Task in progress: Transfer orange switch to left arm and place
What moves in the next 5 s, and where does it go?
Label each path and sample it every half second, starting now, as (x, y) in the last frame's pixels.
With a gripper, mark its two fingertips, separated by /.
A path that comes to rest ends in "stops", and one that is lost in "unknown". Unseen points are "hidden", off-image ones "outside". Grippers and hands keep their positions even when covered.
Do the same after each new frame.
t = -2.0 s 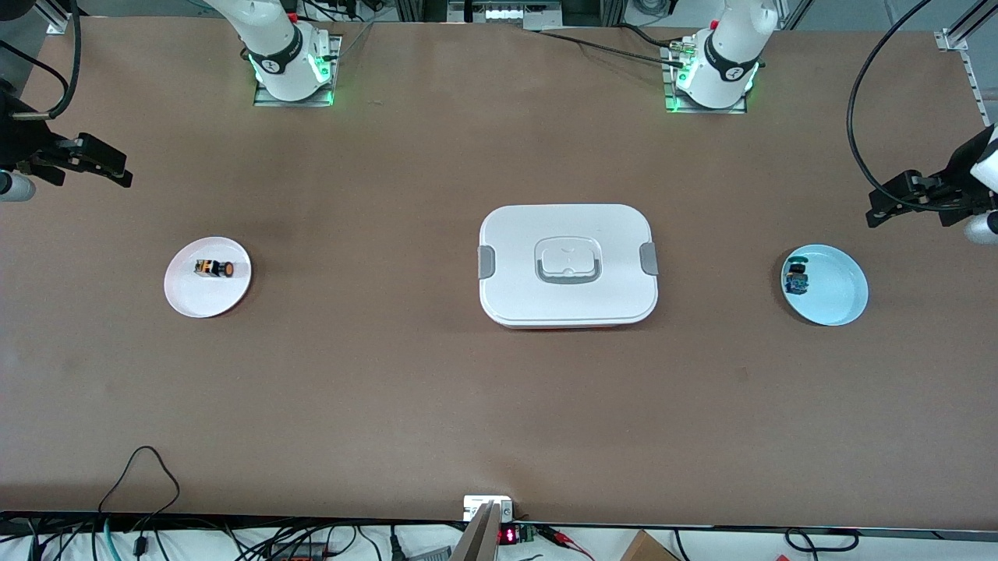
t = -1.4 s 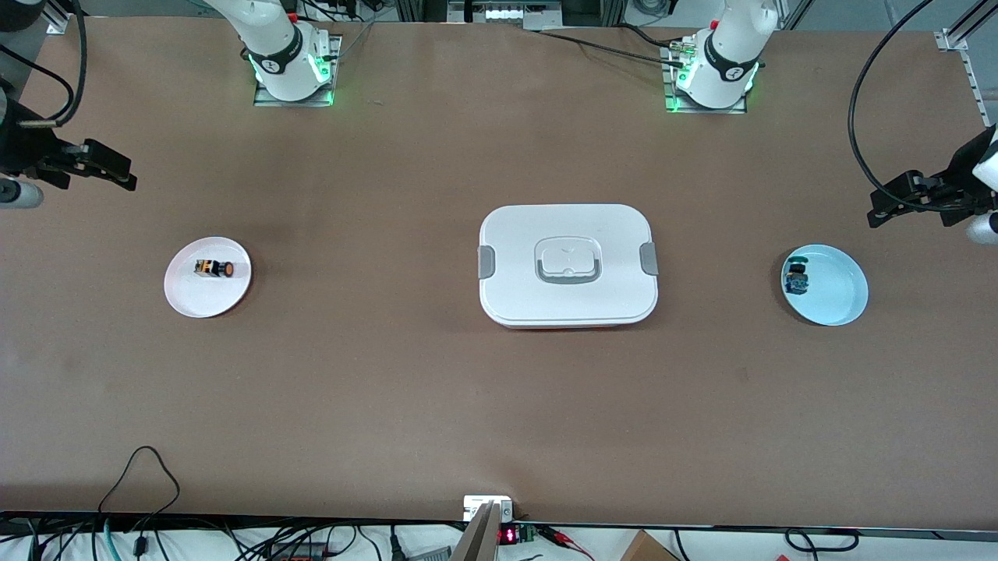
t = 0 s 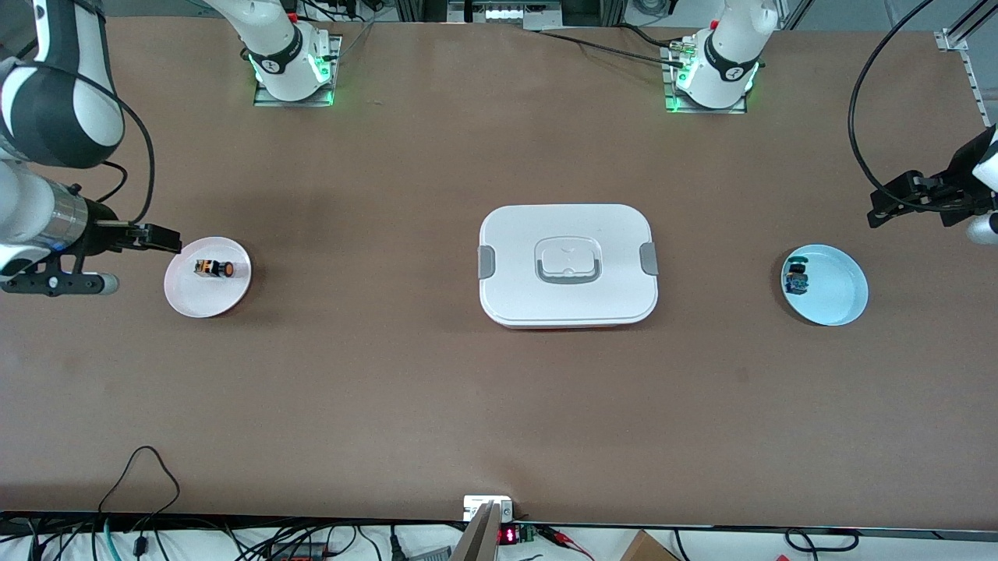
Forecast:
robot's right gripper: (122, 246)/(176, 248) (139, 267)/(188, 270) (168, 273)/(213, 276) (177, 272)/(220, 276) (177, 276)/(219, 277) (184, 276)/(225, 275) (184, 273)/(224, 273) (185, 272)/(225, 271) (187, 271)/(227, 270) (191, 270)/(231, 269) (197, 271)/(227, 270)

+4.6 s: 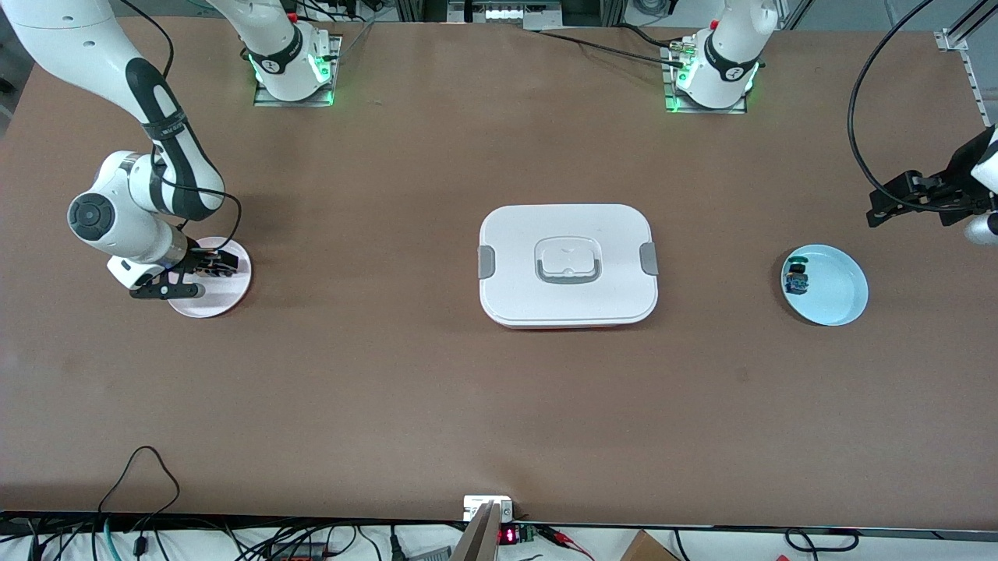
orange and black switch: (221, 263) (215, 258) (209, 253) (232, 244) (278, 231) (324, 219) (388, 208) (467, 199) (546, 190) (550, 193) (555, 192)
robot's left gripper: (872, 221)/(940, 220) (872, 221)/(940, 220) (872, 221)/(940, 220) (862, 220)/(931, 221) (848, 224)/(915, 226) (846, 200)/(911, 204) (810, 172)/(863, 182) (759, 187)/(759, 188) (647, 204)/(654, 198) (599, 198)/(614, 192) (555, 192)/(575, 189)
robot's right gripper: (191, 270)/(230, 269) (198, 270)/(227, 270) (192, 261)/(223, 259) (178, 253)/(212, 248) (207, 249)/(244, 232) (286, 236)/(316, 199) (424, 209)/(436, 157) (497, 217)/(498, 164) (557, 217)/(560, 166) (559, 222)/(564, 170) (568, 218)/(573, 167)

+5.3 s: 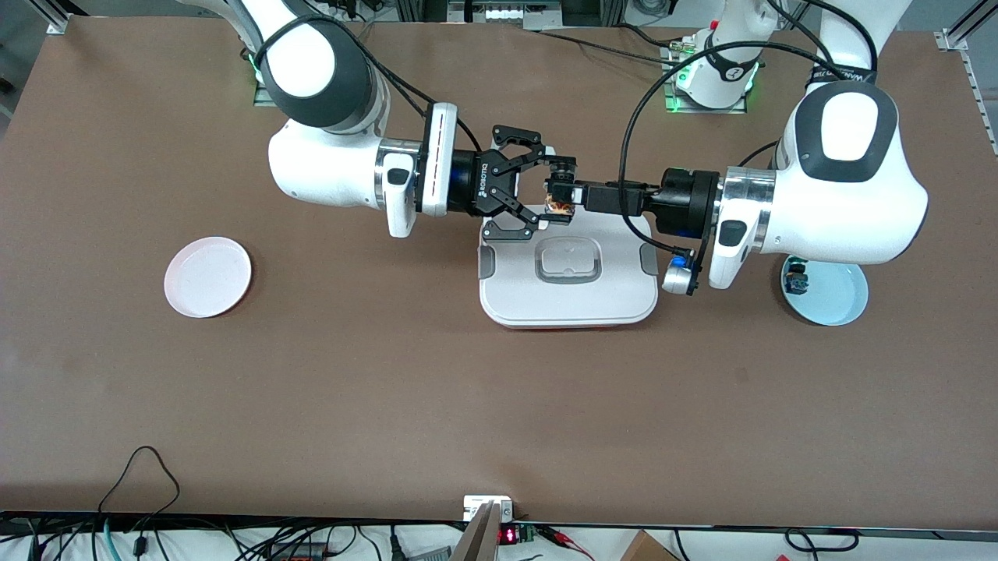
orange and black switch: (560, 190) (560, 190) (560, 190) (558, 193) (610, 203) (722, 220) (804, 249) (848, 284) stops
robot's left gripper: (553, 192)/(572, 190) (547, 188)/(559, 187) (548, 188)/(558, 188) (551, 188)/(559, 187) (597, 196)/(602, 194) (718, 215)/(726, 212) (800, 244)/(816, 243) (842, 282)/(859, 283) (849, 293)/(866, 294) (842, 286)/(858, 287) (842, 288)/(858, 289)
robot's right gripper: (570, 217)/(575, 166) (570, 219)/(574, 168) (570, 219)/(575, 168) (568, 223)/(574, 156) (562, 230)/(569, 162) (502, 252)/(510, 184) (403, 269)/(405, 208) (349, 270)/(354, 216) (323, 258)/(340, 221) (259, 237)/(293, 216) (156, 211)/(213, 203)

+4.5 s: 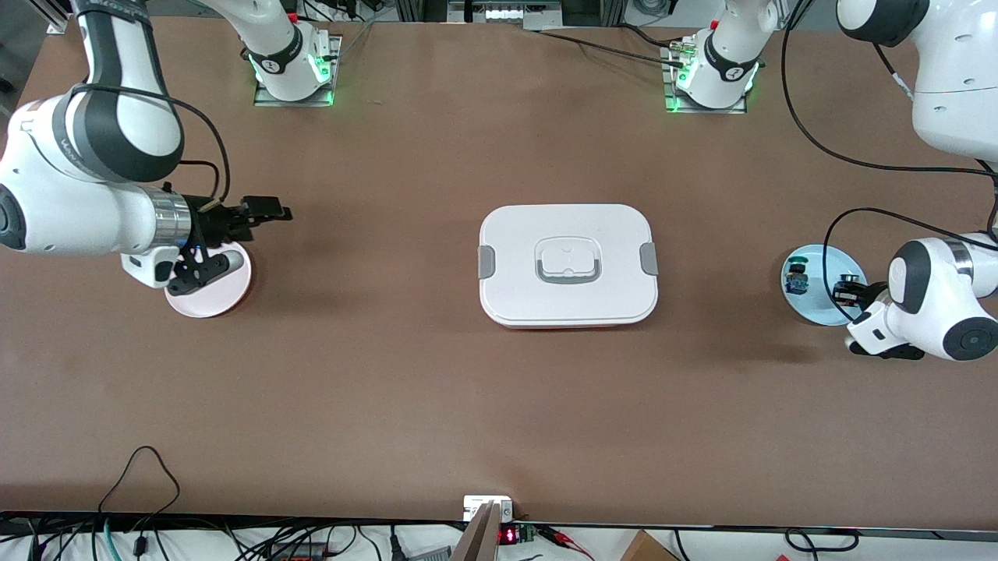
robot's left gripper: (842, 286)/(858, 288) (842, 288)/(858, 288) (840, 289)/(876, 292) (874, 302)/(930, 306) (907, 284)/(976, 290) (908, 232)/(985, 230) (864, 233)/(938, 236) (846, 231)/(919, 236) (822, 209)/(892, 217) (822, 196)/(888, 202) (827, 201)/(892, 205)
robot's right gripper: (251, 234)/(287, 215) (148, 211)/(207, 203) (68, 224)/(133, 224) (74, 209)/(132, 209) (86, 196)/(145, 195) (77, 198)/(138, 197) (66, 198)/(129, 197) (65, 196)/(128, 195) (69, 188)/(131, 188) stops

